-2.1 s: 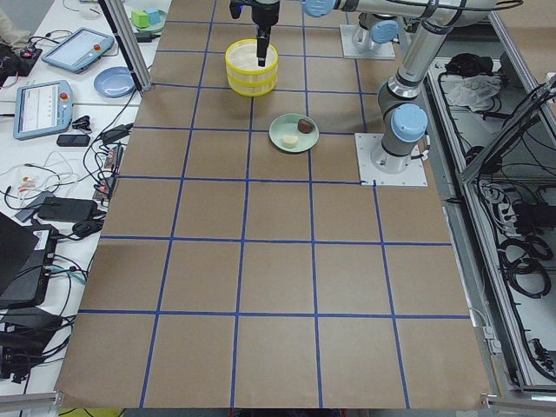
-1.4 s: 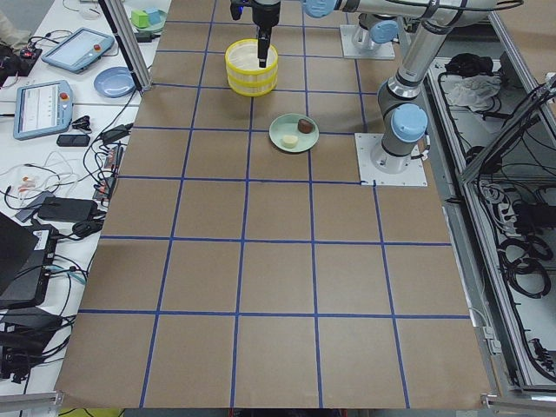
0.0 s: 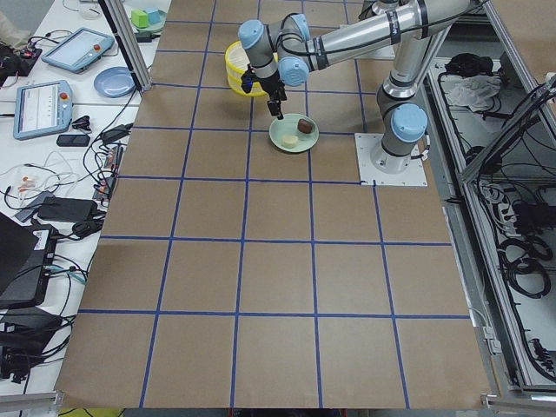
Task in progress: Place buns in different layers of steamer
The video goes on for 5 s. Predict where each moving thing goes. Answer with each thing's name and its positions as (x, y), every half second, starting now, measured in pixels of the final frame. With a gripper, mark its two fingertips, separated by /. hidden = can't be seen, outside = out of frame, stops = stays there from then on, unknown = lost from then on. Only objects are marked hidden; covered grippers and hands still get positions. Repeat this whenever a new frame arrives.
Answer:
robot's left gripper: (282, 119)/(285, 102) (285, 131)/(287, 114) (287, 141)/(289, 124) (288, 145)/(289, 129) (287, 146)/(289, 131) (288, 144)/(289, 135) (279, 127)/(280, 126) (267, 96)/(266, 95) (253, 71)/(253, 69) (253, 55)/(253, 54) (256, 63)/(255, 56)
robot's right gripper: outside outside outside (254, 30)/(256, 18) (253, 44)/(255, 32) (256, 45)/(257, 39) (257, 38)/(257, 37) (255, 8)/(256, 7) outside stops

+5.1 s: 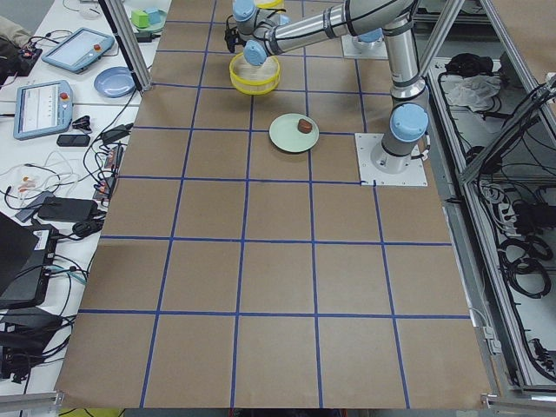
robot's left gripper: (256, 64)/(255, 55) (254, 70)/(252, 52) (255, 89)/(256, 75) (274, 110)/(275, 96) (298, 124)/(297, 110) (304, 125)/(302, 111) (305, 126)/(302, 112) (303, 128)/(301, 115) (305, 130)/(303, 117) (304, 129)/(302, 120) (298, 125)/(297, 123)
robot's right gripper: outside outside (259, 1)/outside (259, 29)/(259, 28) (254, 43)/(254, 42) (255, 42)/(255, 41) (257, 41)/(257, 40) (259, 42)/(259, 41) (258, 42)/(259, 36) (256, 12)/outside outside

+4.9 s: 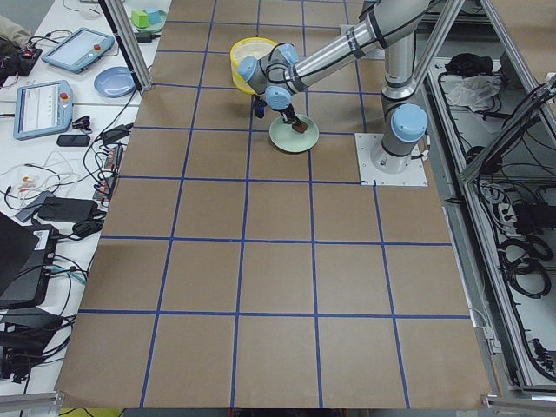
brown bun: (300, 126) (280, 107) (261, 88) (258, 64) (255, 41) (250, 45) (246, 55) stops
robot's left gripper: (299, 125)/(299, 123) (284, 117)/(284, 115) (261, 85)/(261, 84) (250, 47)/(250, 45) (255, 34)/(254, 33) (259, 42)/(256, 33) (255, 51)/(251, 32) (257, 64)/(255, 47) (267, 63)/(265, 47) (268, 57)/(265, 40) (264, 59)/(264, 42)

